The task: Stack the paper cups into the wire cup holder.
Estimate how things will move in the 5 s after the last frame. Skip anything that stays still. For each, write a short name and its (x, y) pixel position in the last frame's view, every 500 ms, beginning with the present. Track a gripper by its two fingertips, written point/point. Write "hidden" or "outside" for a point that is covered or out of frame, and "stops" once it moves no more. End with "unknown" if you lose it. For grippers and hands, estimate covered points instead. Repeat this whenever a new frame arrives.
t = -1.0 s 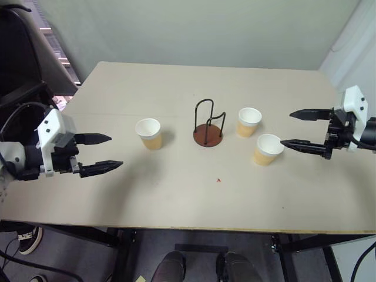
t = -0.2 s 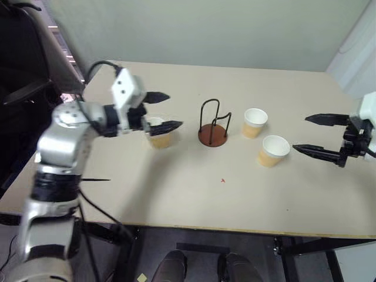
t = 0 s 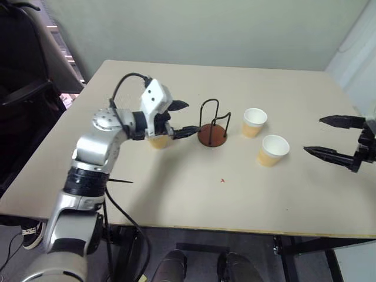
wire cup holder with wooden base: (213, 126) (218, 126) (221, 133) (225, 159) (230, 171) (228, 171) (228, 171) (226, 171) (226, 171) (226, 171) (223, 170)
tan paper cup: (274, 150) (277, 151) (281, 152) (281, 152) (280, 152) (277, 150) (277, 147) (277, 129) (238, 147) (226, 164) (224, 163)
left gripper: (189, 105)/(201, 128) (216, 116)/(226, 134) (226, 131)/(231, 140) (229, 160)/(229, 165) (233, 174)/(234, 182) (219, 169)/(224, 193) (197, 156)/(202, 180) (178, 132)/(186, 156) (179, 135)/(186, 159) (176, 135)/(184, 159) (175, 136)/(183, 159)
right gripper: (318, 120)/(303, 147) (329, 123)/(310, 151) (336, 123)/(315, 151) (334, 124)/(313, 151) (323, 126)/(304, 154) (295, 133)/(280, 160) (273, 142)/(264, 162) (276, 126)/(272, 130) (237, 145)/(234, 150) (258, 115)/(256, 146) (259, 103)/(254, 125)

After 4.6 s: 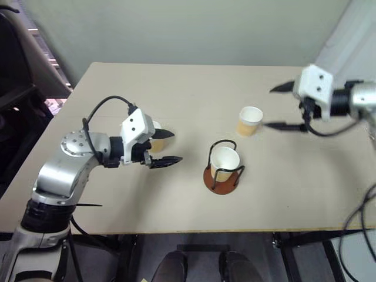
tan paper cup: (250, 121) (250, 121) (250, 121) (248, 99) (232, 141) (223, 161) (226, 162) (229, 164) stops
tan paper cup: (150, 136) (150, 136) (150, 136) (150, 136) (147, 136) (150, 133) (165, 122) (179, 111) (211, 106) (227, 138) (235, 156)
left gripper: (175, 135)/(183, 158) (174, 136)/(183, 159) (174, 137)/(184, 161) (178, 136)/(187, 159) (179, 137)/(186, 161) (166, 128)/(175, 151) (172, 119)/(181, 138) (178, 110)/(188, 125) (204, 105)/(213, 121) (226, 132)/(222, 150) (228, 134)/(214, 159)
right gripper: (269, 92)/(263, 124) (256, 105)/(252, 125) (243, 119)/(242, 126) (254, 97)/(249, 105) (237, 137)/(235, 150) (233, 133)/(238, 167) (247, 126)/(250, 162) (262, 119)/(262, 158) (286, 112)/(281, 152) (305, 115)/(293, 154) (306, 117)/(294, 155)

